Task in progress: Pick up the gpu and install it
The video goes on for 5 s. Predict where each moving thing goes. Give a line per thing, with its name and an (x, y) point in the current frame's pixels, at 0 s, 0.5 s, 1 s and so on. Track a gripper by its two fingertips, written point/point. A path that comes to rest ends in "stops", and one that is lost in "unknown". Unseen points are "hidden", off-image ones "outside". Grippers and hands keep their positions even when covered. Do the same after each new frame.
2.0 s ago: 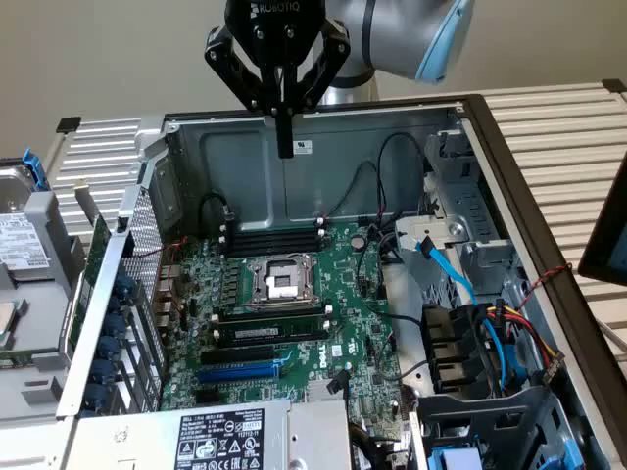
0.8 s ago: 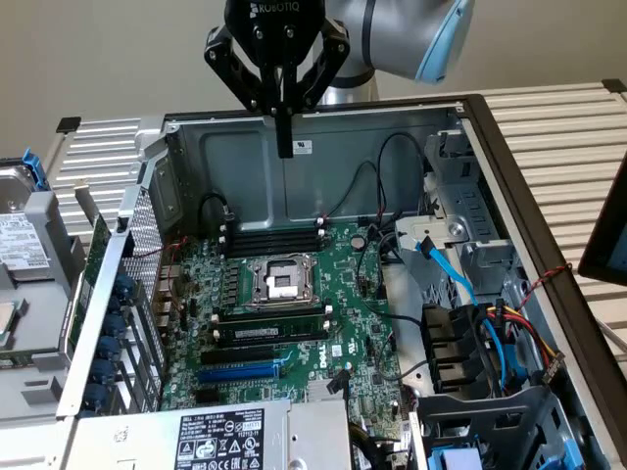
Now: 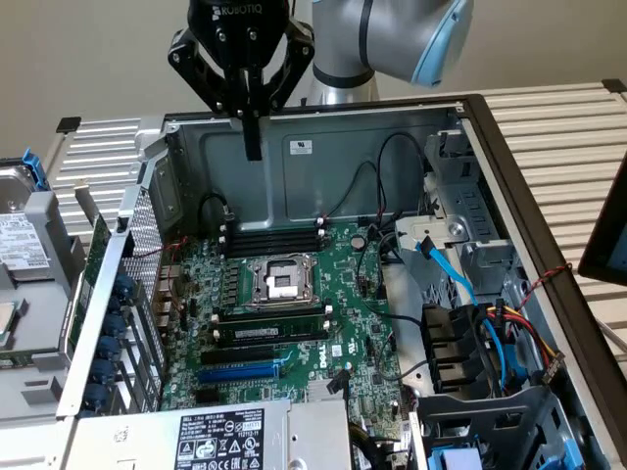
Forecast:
gripper: (271, 170)/(270, 170) (246, 173)/(246, 173) (223, 175)/(223, 175) (201, 177)/(201, 177) (181, 179)/(181, 179) (159, 180)/(158, 180) (136, 182)/(135, 182) (111, 185)/(110, 185) (85, 188)/(84, 188) (61, 190)/(60, 190) (37, 193)/(36, 193)

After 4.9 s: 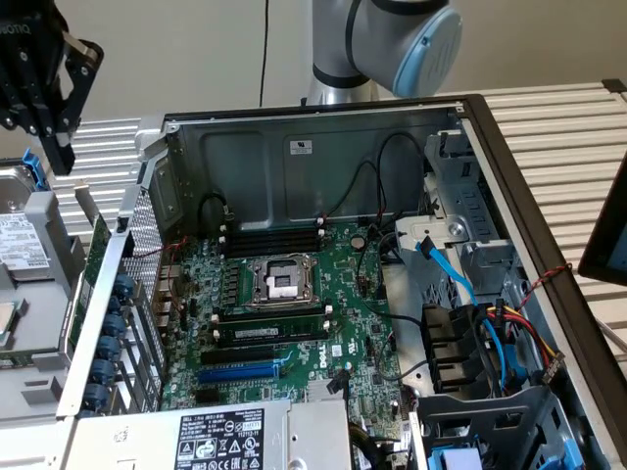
gripper: (42, 193)/(41, 193) (17, 195)/(16, 195) outside outside outside outside outside outside outside stops

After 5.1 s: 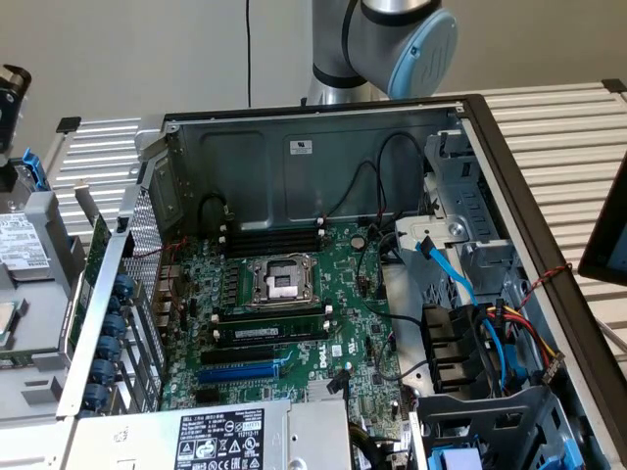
gripper: outside outside outside outside outside (10, 238)/outside (22, 241)/outside (27, 246)/outside (26, 258)/outside (25, 271)/outside (30, 276)/outside

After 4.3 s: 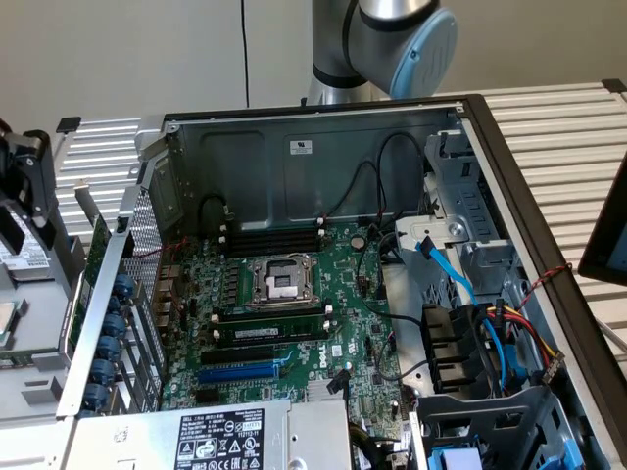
gripper: (24, 268)/outside (28, 275)/outside (32, 279)/outside (35, 286)/(2, 289) (40, 291)/(5, 294) (47, 297)/(6, 300) (51, 303)/(11, 306) (53, 307)/(13, 310) (54, 308)/(13, 313) (55, 308)/(13, 314) (61, 312)/(20, 318)

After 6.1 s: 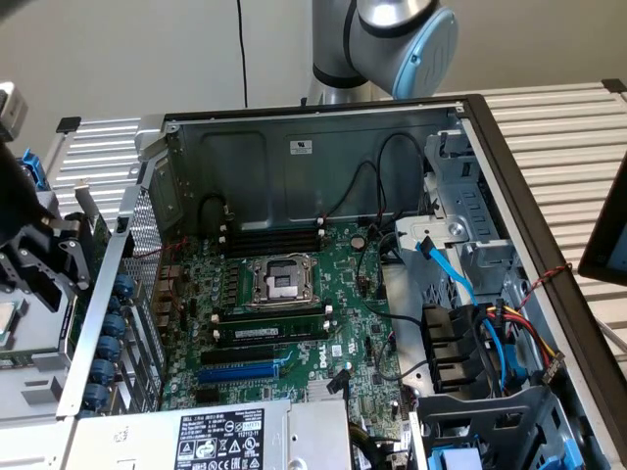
gripper: (74, 328)/(34, 334) (80, 331)/(41, 337) (83, 331)/(44, 336) (84, 330)/(45, 335) (86, 333)/(47, 338) (86, 334)/(47, 339) (87, 332)/(49, 337) (88, 333)/(49, 338) (85, 334)/(54, 338) (78, 336)/(62, 338) (78, 333)/(62, 335)

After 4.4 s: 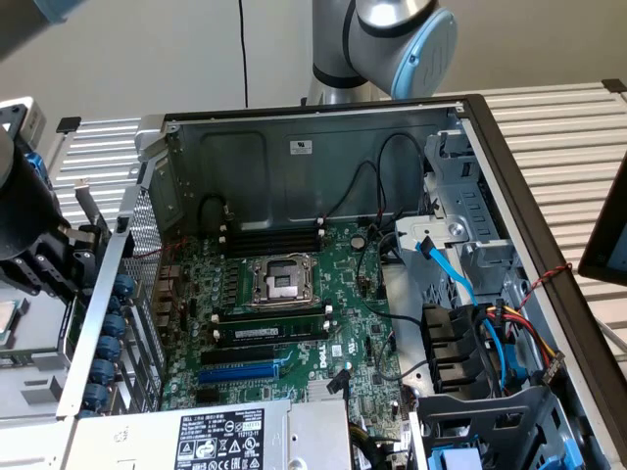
green graphics card: (86, 282) (85, 280) (82, 275) (78, 268) (71, 253) (64, 237) (56, 219) (48, 200) (40, 183) (35, 160) (34, 149)
gripper: (79, 336)/(60, 338) (79, 334)/(62, 336) (73, 325)/(57, 327) (66, 314)/(50, 316) (59, 300)/(42, 302) (50, 283)/(32, 285) (40, 263)/(22, 265) (30, 243)/(11, 245) (20, 223)/(1, 225) (15, 205)/outside (14, 193)/outside

